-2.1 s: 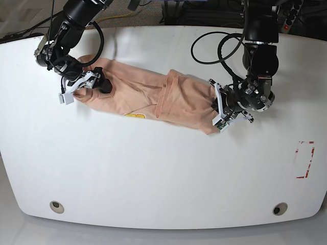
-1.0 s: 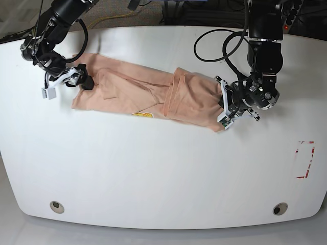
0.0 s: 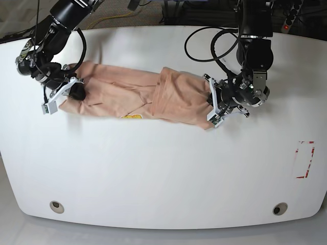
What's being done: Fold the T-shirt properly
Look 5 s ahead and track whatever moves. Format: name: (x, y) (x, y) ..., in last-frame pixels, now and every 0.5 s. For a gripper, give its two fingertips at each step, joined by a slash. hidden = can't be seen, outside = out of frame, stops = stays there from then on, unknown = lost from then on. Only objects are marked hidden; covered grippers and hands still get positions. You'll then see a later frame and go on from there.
peach T-shirt: (141, 95) (145, 100) (151, 102) (152, 100) (159, 97) (162, 97) (162, 97) (162, 98) stops
robot's left gripper: (210, 98)/(209, 97) (180, 94)/(179, 93) (179, 93)/(177, 92) (178, 93)/(177, 92) (189, 106)/(188, 104) (225, 117)/(223, 116) (260, 112)/(258, 110) stops
robot's right gripper: (83, 98)/(81, 98) (126, 116)/(125, 117) (154, 109)/(153, 110) (172, 102)/(157, 114) (155, 98)/(138, 109) (157, 84)/(141, 98) (158, 83)/(142, 99) (167, 83)/(164, 87) (203, 86)/(202, 88) (210, 99)/(197, 116) (180, 120)/(168, 131)

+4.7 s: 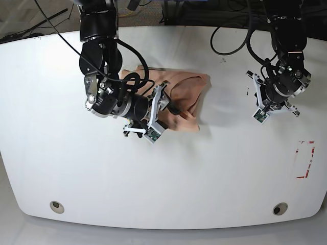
peach T-shirt: (163, 99) (165, 100) (165, 100) (162, 100) (159, 101) (159, 104) (162, 106) (161, 109) (165, 110) (175, 109) (186, 107)
robot's left gripper: (260, 110)/(258, 109) (260, 110)/(258, 109) (224, 117)/(222, 115) (180, 107)/(179, 105) (182, 100)/(181, 99) (197, 112)/(196, 111) (197, 118)/(196, 116) (192, 100)/(191, 98) (202, 127)/(201, 125) (211, 129)/(210, 127) (221, 119)/(219, 117)
robot's right gripper: (182, 112)/(169, 126) (187, 128)/(176, 137) (166, 145)/(153, 154) (140, 115)/(127, 122) (133, 124)/(121, 128) (124, 132)/(111, 139) (130, 130)/(117, 136) (125, 129)/(117, 132) (126, 120)/(118, 125) (117, 126)/(110, 129) (138, 95)/(131, 100)

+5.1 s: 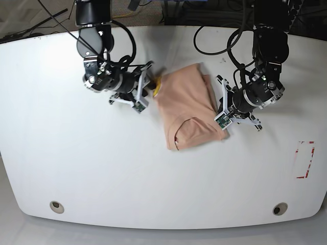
peach T-shirt: (190, 108) (203, 110) (215, 113) (255, 112) (311, 102) (322, 93) stops
robot's left gripper: (221, 119)/(220, 117) (219, 130)/(204, 118) (205, 117)/(187, 105) (268, 117)/(251, 109) (324, 105)/(309, 96) outside (272, 138)/(251, 129) (244, 100)/(222, 94) (238, 41)/(216, 35) outside outside
robot's right gripper: (150, 89)/(143, 95) (168, 85)/(161, 91) (152, 92)/(144, 98) (148, 94)/(140, 100) (148, 101)/(141, 108) (143, 103)/(135, 110) (118, 127)/(109, 133) (95, 111)/(86, 114) (90, 65)/(82, 67) (94, 6)/(86, 7) outside

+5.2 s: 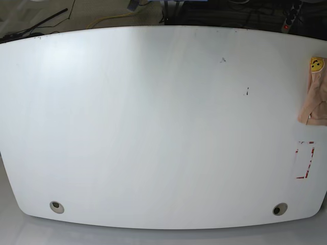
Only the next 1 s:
robot's left gripper: outside outside (235, 6)/(218, 5)
robot's right gripper: outside (125, 0)/outside (122, 5)/(115, 5)

